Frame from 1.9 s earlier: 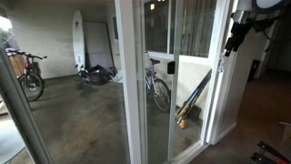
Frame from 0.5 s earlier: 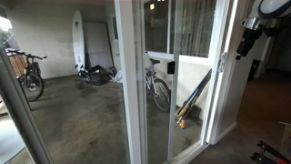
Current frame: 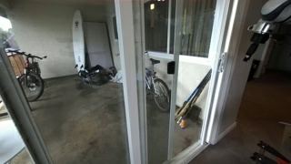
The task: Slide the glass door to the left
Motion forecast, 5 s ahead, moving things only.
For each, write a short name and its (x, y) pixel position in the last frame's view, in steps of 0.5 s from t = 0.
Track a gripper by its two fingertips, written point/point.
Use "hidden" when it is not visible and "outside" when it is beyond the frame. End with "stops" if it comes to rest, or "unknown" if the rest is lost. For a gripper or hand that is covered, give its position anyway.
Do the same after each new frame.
gripper: (247, 60)/(245, 61) (242, 57)/(240, 58) (238, 60)/(235, 62) (230, 61)/(227, 64) (227, 61)/(223, 63) (228, 62)/(224, 64) (225, 61)/(221, 62) (223, 61)/(221, 62) (220, 61)/(219, 61) (218, 61)/(217, 62) (219, 61)/(217, 63)

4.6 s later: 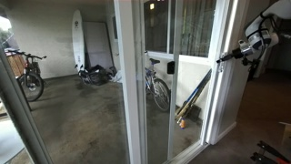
white-framed sliding glass door: (170, 77) (170, 77) (170, 77) (170, 77) (170, 77) (169, 77) (164, 77) (157, 77) (147, 78) (139, 78) (131, 78)
gripper: (218, 61)/(216, 62) (219, 61)/(217, 63) (219, 61)/(217, 63) (227, 63)/(225, 64) (220, 65)/(218, 66) (215, 69)/(212, 71) (214, 70)/(212, 75) (209, 71)/(209, 77) (205, 73)/(204, 79) (201, 74)/(201, 80) (199, 75)/(199, 82)

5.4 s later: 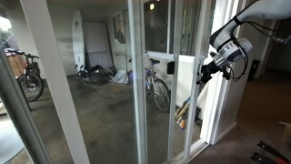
white-framed sliding glass door: (122, 79) (106, 79) (94, 80) (88, 81) (85, 81) (82, 82) stops
gripper: (195, 77)/(196, 84) (189, 79)/(191, 87) (181, 81)/(182, 90) (170, 85)/(172, 95) (159, 89)/(161, 100) (153, 90)/(155, 101) (152, 90)/(154, 101) (152, 90)/(154, 101) (152, 90)/(155, 101) (153, 86)/(156, 98) (153, 84)/(157, 96)

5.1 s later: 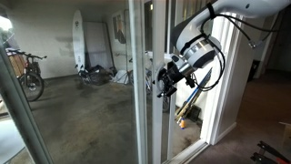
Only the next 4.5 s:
gripper: (153, 84)/(157, 96) (153, 84)/(158, 97) (153, 84)/(158, 96) (153, 84)/(159, 96) (154, 84)/(162, 96) (154, 83)/(163, 96) (156, 83)/(166, 95) (160, 84)/(171, 96) (183, 110)/(197, 122) (198, 113)/(212, 126)

